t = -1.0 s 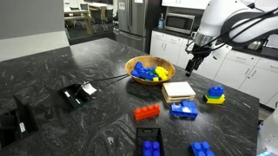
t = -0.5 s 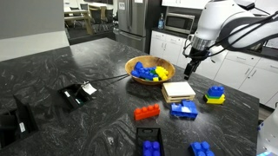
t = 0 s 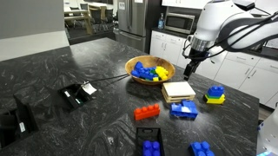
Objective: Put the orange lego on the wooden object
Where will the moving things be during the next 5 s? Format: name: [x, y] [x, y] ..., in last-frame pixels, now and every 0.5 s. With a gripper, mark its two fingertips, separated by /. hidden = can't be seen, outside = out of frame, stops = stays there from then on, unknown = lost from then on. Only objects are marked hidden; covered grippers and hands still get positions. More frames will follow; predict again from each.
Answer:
orange lego brick: [147, 112] [147, 112] [147, 112] [147, 112] [147, 112] [147, 112] [147, 112] [147, 112] [147, 112] [149, 106] [162, 97]
gripper: [192, 72]/[186, 80] [181, 76]/[179, 87] [167, 80]/[169, 93] [166, 80]/[168, 93] [156, 88]/[161, 103] [147, 95]/[154, 109] [145, 103]/[154, 116] [147, 106]/[152, 113] [148, 107]/[151, 111] [150, 101]/[152, 106] [163, 93]/[165, 97]

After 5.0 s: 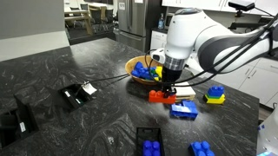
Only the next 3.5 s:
orange lego brick: [162, 97] [180, 93] [192, 92] [194, 90] [193, 88] [189, 87] stops
gripper: [163, 93]/[165, 97] [182, 89]/[182, 93] [194, 88]/[192, 92] [197, 86]/[194, 89] [196, 85]/[192, 86] [192, 83]/[188, 85] [193, 81]/[183, 84] [193, 81]/[181, 86]

